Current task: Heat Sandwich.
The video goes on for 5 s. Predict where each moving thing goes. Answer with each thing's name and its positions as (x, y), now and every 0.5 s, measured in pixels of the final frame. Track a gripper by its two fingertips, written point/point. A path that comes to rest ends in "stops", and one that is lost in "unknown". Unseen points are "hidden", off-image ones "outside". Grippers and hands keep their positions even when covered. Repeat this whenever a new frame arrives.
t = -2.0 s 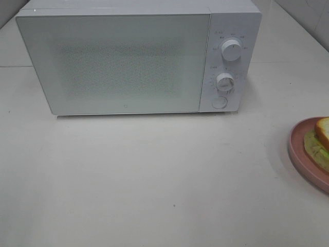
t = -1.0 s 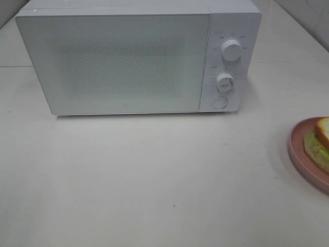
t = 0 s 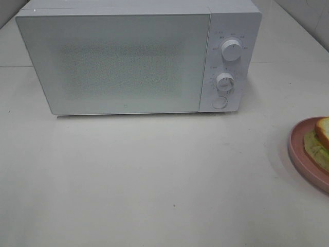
black robot gripper: outside outside outside (310, 65)/(315, 59) (295, 66)/(301, 61) (283, 72)/(288, 66) (258, 79)/(263, 73) (241, 100)/(247, 95) (230, 121)/(236, 117) (233, 114)/(239, 111) (241, 108)/(246, 104)

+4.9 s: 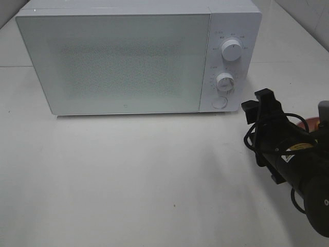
white microwave door: (120, 66) (120, 66) (120, 66) (120, 66) (120, 66) (120, 66) (120, 66) (108, 87) (84, 106) (69, 113) (66, 114)
black robot gripper: (243, 107)/(248, 103) (234, 112)/(238, 108) (226, 118)/(229, 114) (219, 120)/(221, 115) (220, 105)/(222, 101) (216, 104)/(219, 101) (216, 104)/(218, 100) (216, 104)/(219, 100) (216, 104)/(219, 100) (216, 104)/(219, 100) (216, 107)/(218, 103)

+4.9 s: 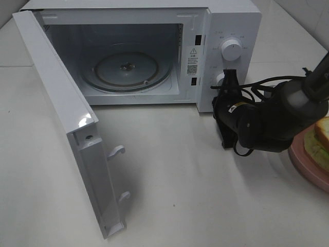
black robot gripper: (215, 105)/(218, 101) (216, 116)/(220, 112) (229, 123)/(233, 119) (250, 145)/(258, 137) (272, 154)/(276, 140) (281, 159)/(286, 142) (290, 163)/(297, 144) (292, 168)/(303, 147) (285, 175)/(303, 152) (291, 174)/(305, 157) (302, 170)/(307, 163)

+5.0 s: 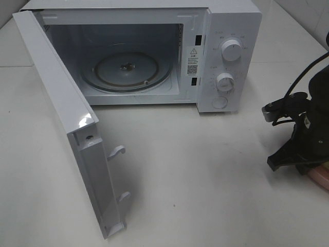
pink plate with sandwich: (328, 153) (328, 153) (328, 153) (328, 154) (328, 155) (325, 158) (302, 165) (277, 168) (255, 158) (235, 144) (211, 134)
black robot gripper: (302, 170)/(307, 163) (303, 171)/(307, 164) (304, 172)/(308, 166) (305, 174)/(309, 167) (307, 176)/(310, 169) (306, 180)/(309, 173) (292, 188)/(295, 180) (280, 192)/(282, 183) (267, 183)/(268, 174) (254, 171)/(255, 162) (235, 163)/(236, 154)

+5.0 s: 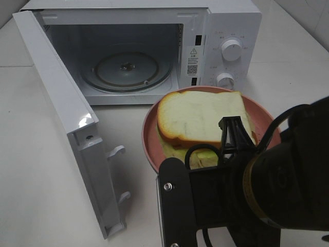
pink plate with sandwich: (211, 134) (205, 119) (199, 113) (189, 116) (177, 113) (161, 108) (145, 102) (129, 97) (123, 89) (117, 81) (114, 74)
black robot gripper: (235, 163)/(236, 154) (231, 146)/(232, 138) (231, 134)/(233, 127) (225, 136)/(227, 129) (214, 133)/(217, 126) (197, 125)/(199, 118) (178, 116)/(179, 110) (158, 108)/(160, 101) (149, 99)/(150, 93) (139, 91)/(140, 86) (133, 84)/(134, 79)

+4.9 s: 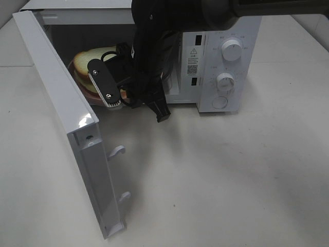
pink plate with sandwich: (113, 76) (118, 69) (123, 63) (124, 65) stops
black robot gripper: (133, 85)/(134, 80) (134, 80)/(135, 75) (136, 77)/(136, 71) (137, 80)/(137, 71) (138, 83)/(139, 71) (146, 89)/(146, 72) (159, 97)/(159, 76) (179, 105)/(180, 84) (204, 114)/(206, 93) (253, 128)/(257, 108) (314, 143)/(320, 122)

